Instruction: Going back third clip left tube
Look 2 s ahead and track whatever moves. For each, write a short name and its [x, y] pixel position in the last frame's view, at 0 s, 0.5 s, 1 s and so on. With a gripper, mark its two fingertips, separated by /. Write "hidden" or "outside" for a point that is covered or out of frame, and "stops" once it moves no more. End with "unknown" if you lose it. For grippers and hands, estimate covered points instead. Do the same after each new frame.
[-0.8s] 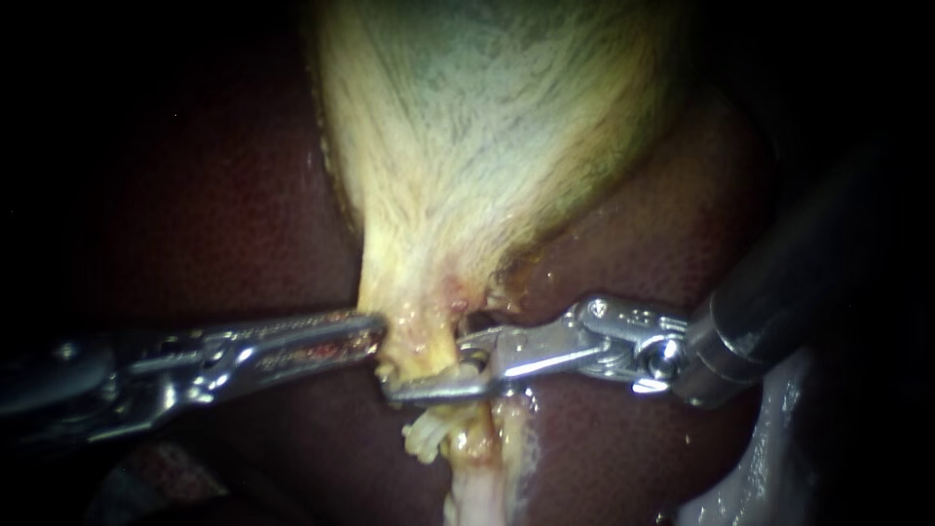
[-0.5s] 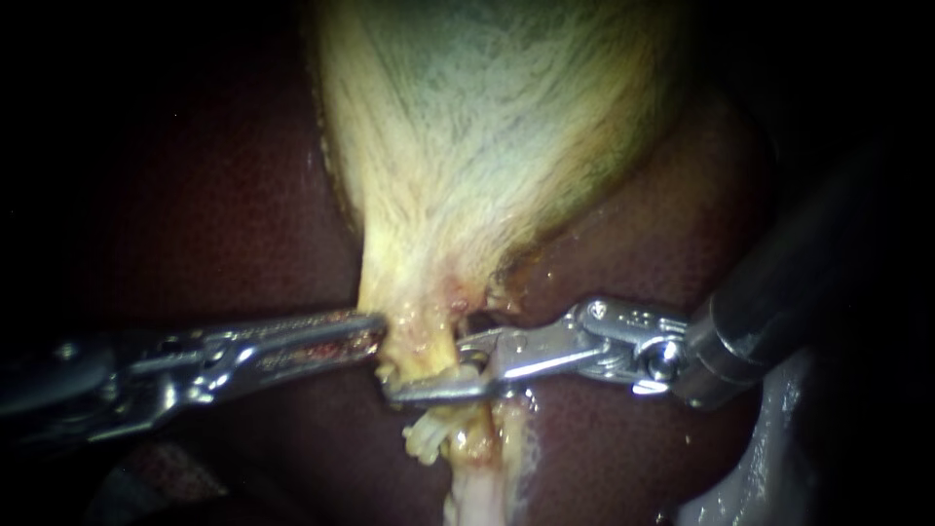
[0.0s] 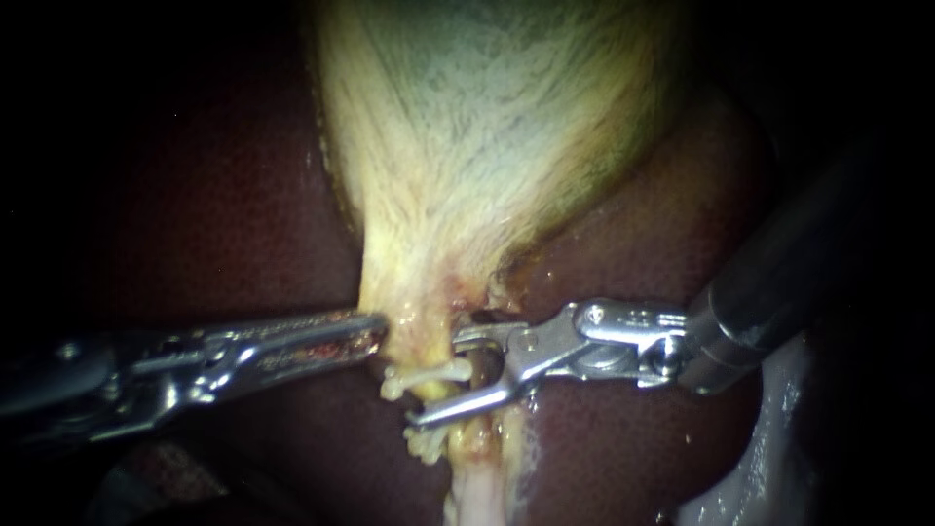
white surgical clip: [425, 377] [427, 379] [433, 376] [451, 368] [465, 367]
left gripper: [389, 320]/[383, 342] [389, 320]/[383, 341] [395, 316]/[390, 336] [422, 308]/[417, 328] [449, 305]/[443, 324]
right gripper: [411, 419]/[409, 339] [495, 395]/[486, 312] [557, 373]/[545, 286] [576, 364]/[564, 273] [576, 367]/[565, 275]

